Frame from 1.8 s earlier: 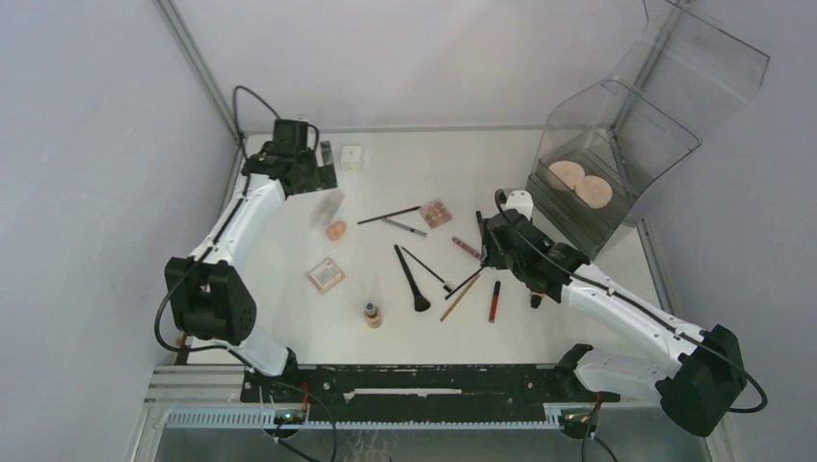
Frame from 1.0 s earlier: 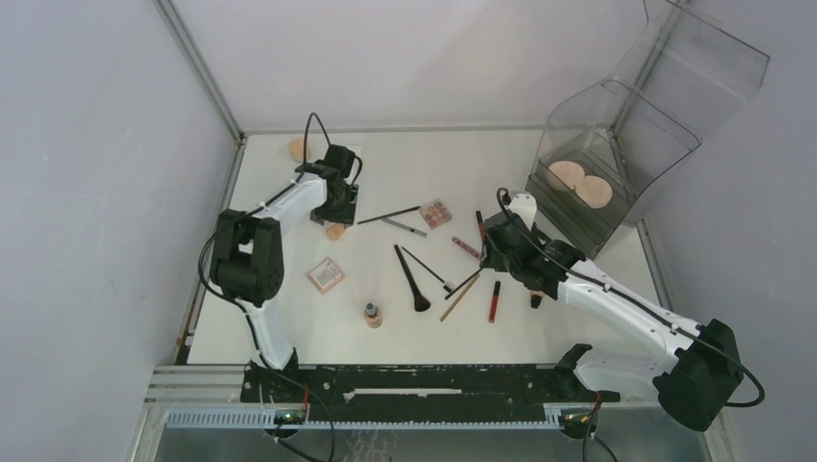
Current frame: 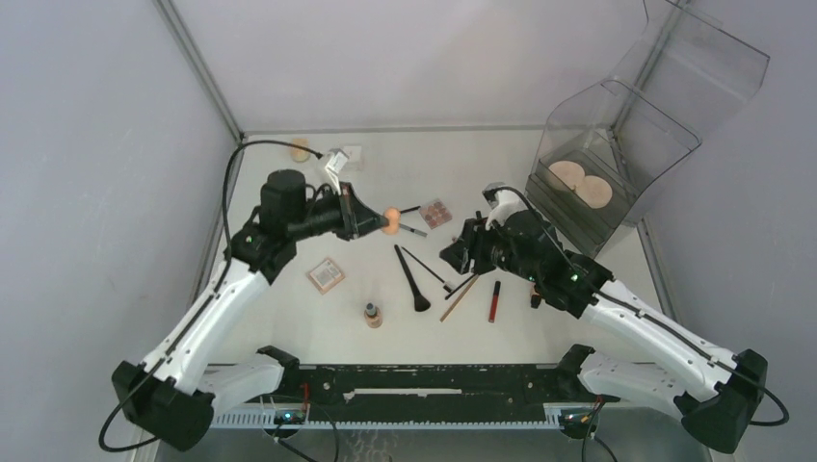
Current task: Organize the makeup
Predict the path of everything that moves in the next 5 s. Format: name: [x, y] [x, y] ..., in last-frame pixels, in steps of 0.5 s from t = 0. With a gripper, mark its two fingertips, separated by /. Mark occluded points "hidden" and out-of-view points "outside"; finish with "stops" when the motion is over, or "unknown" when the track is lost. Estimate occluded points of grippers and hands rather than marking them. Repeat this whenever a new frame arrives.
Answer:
orange makeup sponge: [391, 221] [415, 237] [430, 234] hidden hidden hidden hidden hidden [604, 168] stops
square peach powder compact: [325, 274] [325, 274] [325, 274] [325, 274] [326, 275] [327, 276] [334, 267] [337, 264] [339, 262] [350, 244] [365, 225]
robot's left gripper: [386, 220]/[386, 220] [409, 242]/[409, 242] [396, 246]/[414, 250] [298, 275]/[333, 262] [297, 284]/[331, 271] [301, 289]/[333, 273] [316, 281]/[344, 262] [322, 279]/[352, 261] [324, 272]/[355, 258] [334, 269]/[358, 257] [352, 241]/[376, 233]
robot's right gripper: [441, 254]/[457, 249] [410, 251]/[422, 244] [430, 241]/[430, 241] [590, 185]/[590, 185] [586, 162]/[613, 175] [540, 165]/[570, 171] [522, 184]/[552, 188] [519, 190]/[548, 193] [512, 196]/[541, 199] [513, 198]/[542, 200] [490, 216]/[516, 220]

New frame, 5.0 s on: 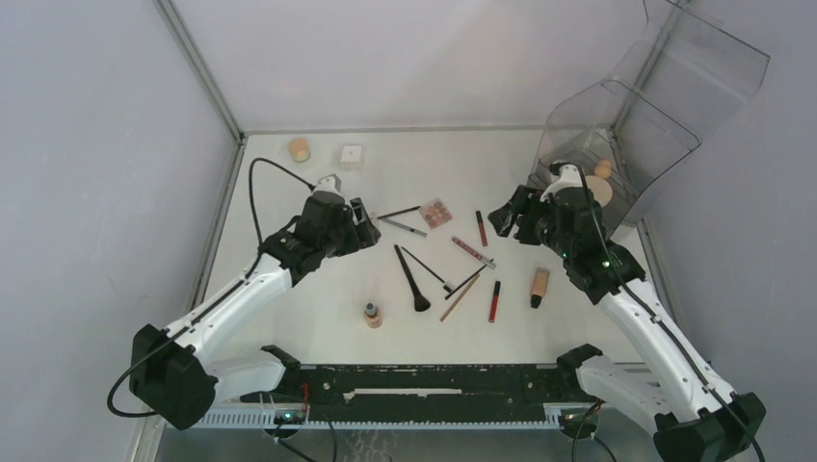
square peach powder compact: [366, 225] [387, 241] [407, 258] [530, 178] hidden hidden hidden [576, 168] stops
pink eyeshadow palette: [435, 213] [435, 213] [435, 213] [435, 213] [435, 213] [435, 213] [435, 213] [439, 210] [450, 200] [462, 190] hidden
robot's left gripper: [353, 241]/[377, 233] [385, 251]/[407, 259] [390, 257]/[414, 270] [359, 246]/[390, 261] [345, 249]/[378, 260] [338, 248]/[372, 258] [327, 252]/[362, 258] [317, 259]/[353, 264] stops
robot's right gripper: [489, 216]/[514, 220] [429, 224]/[448, 231] [406, 254]/[406, 254] [523, 165]/[524, 165] [595, 156]/[621, 162] [536, 154]/[571, 158] [462, 223]/[492, 216] [429, 217]/[458, 204] [425, 221]/[450, 210] [438, 221]/[458, 214] [533, 155]/[560, 156]

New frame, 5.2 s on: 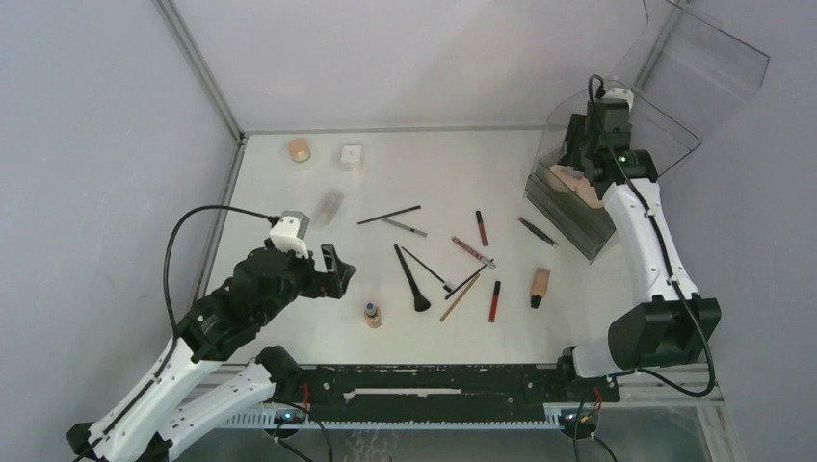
clear organizer lid: [689, 79] [689, 79] [689, 79] [689, 79] [689, 79] [689, 79] [689, 79] [689, 79] [689, 77] [667, 77] [618, 141]
robot's left gripper: [316, 262]/[352, 267] [317, 262]/[353, 268] [317, 262]/[353, 268] [315, 263]/[351, 269] [325, 263]/[360, 270] [327, 261]/[361, 268] [325, 255]/[360, 263] [346, 252]/[381, 263] [358, 249]/[391, 260] [359, 246]/[392, 257] [357, 254]/[388, 263]
robot's right gripper: [568, 155]/[596, 160] [601, 172]/[629, 180] [574, 162]/[612, 170] [512, 186]/[546, 185] [504, 262]/[535, 259] [583, 162]/[625, 174] [656, 92]/[711, 101] [732, 47]/[795, 50] [713, 26]/[776, 31] [672, 41]/[723, 49] [603, 146]/[646, 150]

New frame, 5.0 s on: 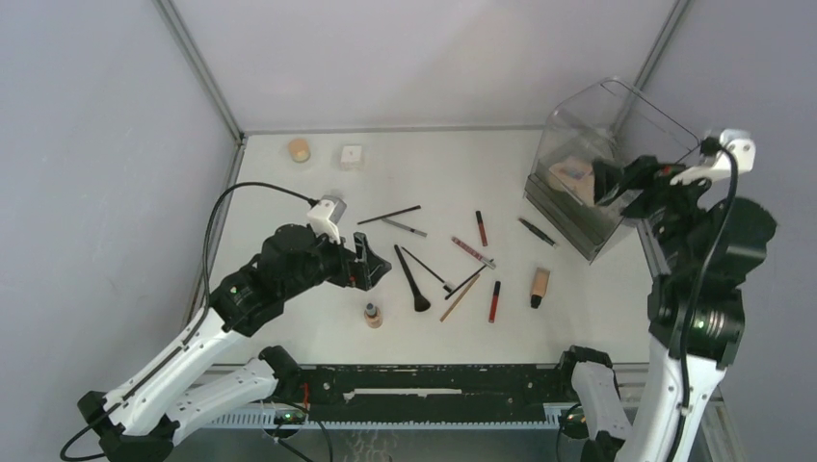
smoky clear organizer drawer: [571, 209] [571, 209] [571, 209] [571, 209] [571, 209] [559, 216] [549, 226] stops
robot's left gripper: [357, 255]/[389, 264] [393, 260]/[420, 265] [401, 257]/[427, 262] [391, 268]/[416, 274] [389, 268]/[414, 275] stops
robot's right gripper: [597, 156]/[640, 158] [571, 215]/[571, 216] [532, 225]/[559, 219] [538, 216]/[565, 209] [540, 217]/[566, 210] [525, 227]/[549, 220] [512, 242]/[534, 236] [523, 227]/[548, 225] [534, 251]/[561, 254] [522, 257]/[548, 259] [526, 274]/[549, 286]

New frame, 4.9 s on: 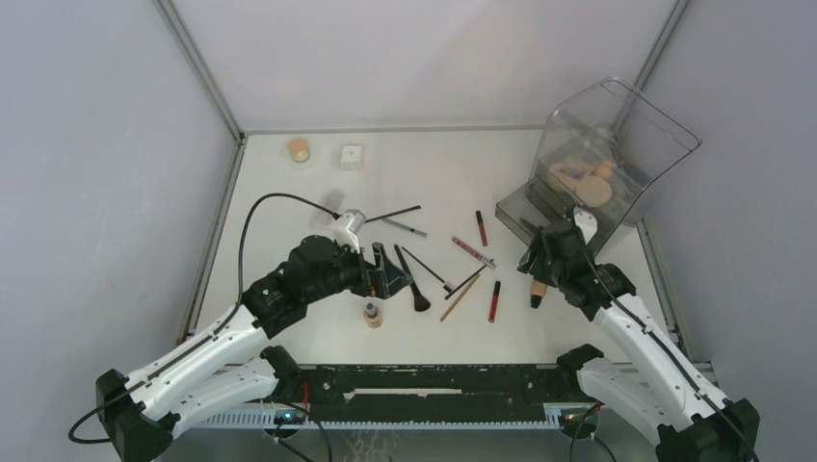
beige foundation tube with black cap: [539, 287] [539, 287] [525, 280] [517, 232] [532, 211] stops
robot's left gripper: [384, 272]/[410, 277] [381, 272]/[407, 277] [378, 271]/[405, 276] [378, 271]/[405, 276] [369, 272]/[397, 277] [363, 274]/[392, 278] [354, 273]/[386, 272] [277, 262]/[307, 242] [256, 271]/[289, 249] [257, 272]/[289, 250] [266, 271]/[297, 250]
robot's right gripper: [524, 260]/[547, 270] [531, 282]/[552, 295] [520, 281]/[531, 285] [514, 229]/[525, 233] [536, 209]/[545, 216] [521, 188]/[541, 202] [461, 214]/[483, 215] [391, 332]/[413, 307] [359, 329]/[380, 307] [380, 295]/[392, 286] [527, 213]/[543, 214]

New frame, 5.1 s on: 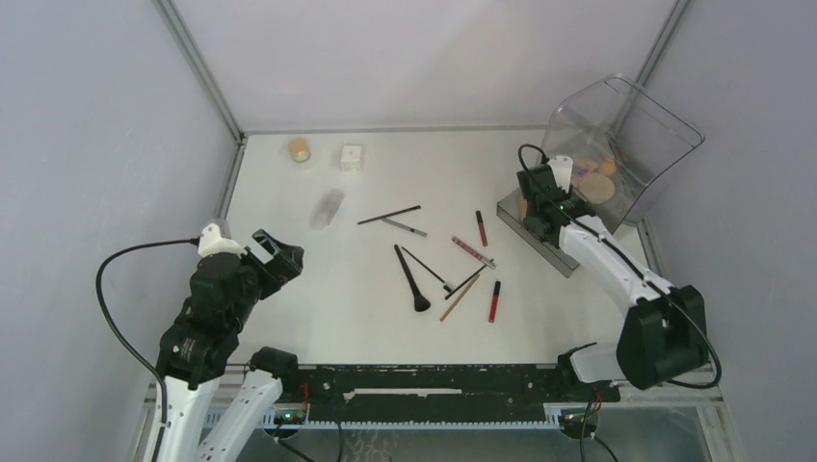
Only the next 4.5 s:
robot's left gripper: [268, 269]/[299, 248] [272, 266]/[304, 246] [277, 265]/[308, 245] [279, 266]/[309, 247] [279, 266]/[310, 247] [282, 264]/[313, 245] [284, 265]/[314, 246] [285, 266]/[316, 247] stops
robot's right gripper: [540, 217]/[555, 219] [533, 208]/[557, 210] [530, 202]/[546, 204] [537, 212]/[547, 213] [541, 194]/[541, 194] [539, 194]/[539, 194] [543, 211]/[547, 211] [541, 224]/[554, 226] [540, 226]/[544, 227] [535, 207]/[538, 207]

